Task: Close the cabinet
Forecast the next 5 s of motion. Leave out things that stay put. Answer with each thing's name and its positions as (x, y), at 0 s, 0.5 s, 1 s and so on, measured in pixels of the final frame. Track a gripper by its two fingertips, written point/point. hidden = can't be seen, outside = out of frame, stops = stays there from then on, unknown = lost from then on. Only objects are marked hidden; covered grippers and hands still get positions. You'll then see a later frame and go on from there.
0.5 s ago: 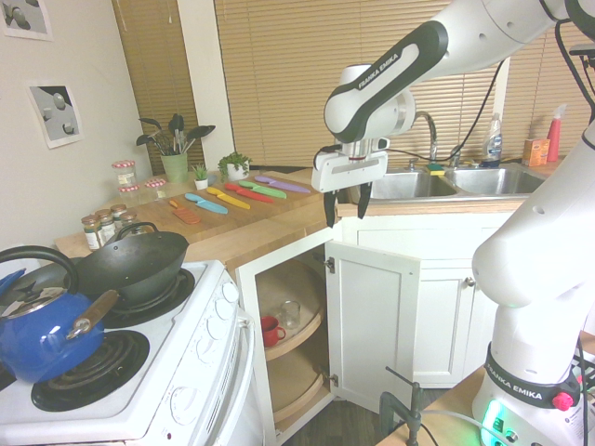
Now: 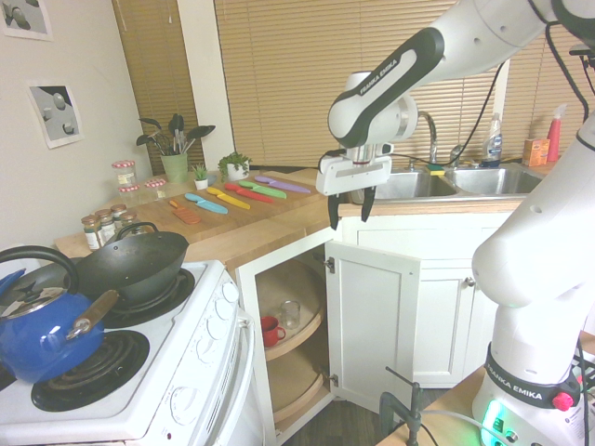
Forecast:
robot gripper: (335, 230)/(364, 221) (348, 235)/(375, 228) (361, 240)/(386, 234) (375, 245)/(396, 241) (383, 247)/(403, 242) (387, 251)/(406, 247) (389, 255)/(406, 251) (390, 258)/(404, 255) (391, 261)/(402, 259) (394, 265)/(398, 263) (395, 269)/(398, 268)

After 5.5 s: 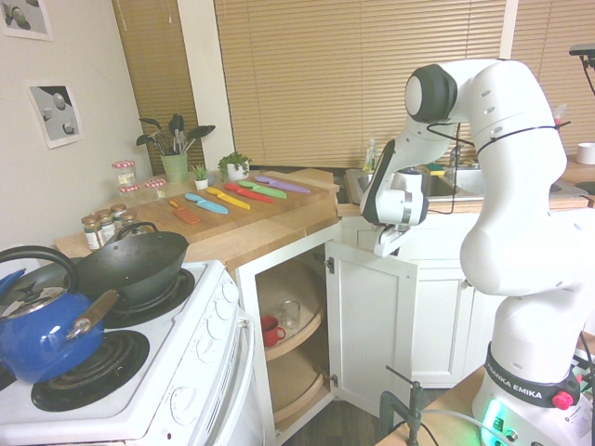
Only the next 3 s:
white cabinet door: (370, 330) (364, 338) (356, 347) (345, 351) (336, 352) (326, 350) (313, 345)
robot gripper: (390, 270)/(392, 269) (379, 272)/(382, 270) (365, 275)/(368, 273) (351, 277)/(354, 275) (342, 279)/(345, 277) (331, 278)/(334, 276) (315, 276)/(319, 273)

